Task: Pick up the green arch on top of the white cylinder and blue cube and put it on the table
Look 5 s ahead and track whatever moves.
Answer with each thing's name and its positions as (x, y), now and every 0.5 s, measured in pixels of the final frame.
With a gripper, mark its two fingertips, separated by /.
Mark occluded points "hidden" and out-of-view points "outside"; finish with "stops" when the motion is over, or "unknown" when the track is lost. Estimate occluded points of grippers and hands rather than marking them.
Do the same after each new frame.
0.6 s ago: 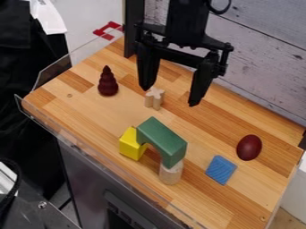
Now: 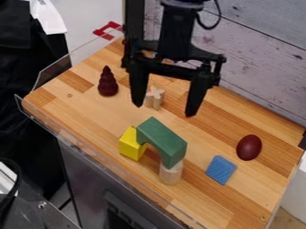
green arch block: (162, 142) (162, 142) (162, 142) (162, 142) (162, 142) (161, 142) (157, 145) (177, 126) (198, 106) (210, 110) (218, 129)
black robot gripper: (138, 106)/(190, 116) (145, 122)/(191, 120) (153, 138)/(193, 124) (155, 147)/(190, 128) (153, 151)/(186, 131) (152, 156)/(182, 138) (159, 157)/(178, 143) (180, 137)/(198, 123) (201, 117)/(219, 104) (214, 119)/(230, 106) (223, 137)/(236, 124)

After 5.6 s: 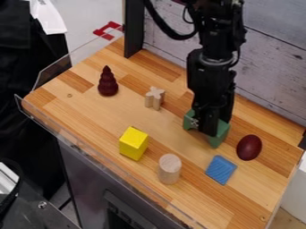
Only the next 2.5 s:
black robot gripper: (212, 135)/(225, 122) (204, 120)/(224, 106) (196, 105)/(223, 89) (165, 104)/(215, 100) (137, 111)/(180, 125) (134, 117)/(171, 137)

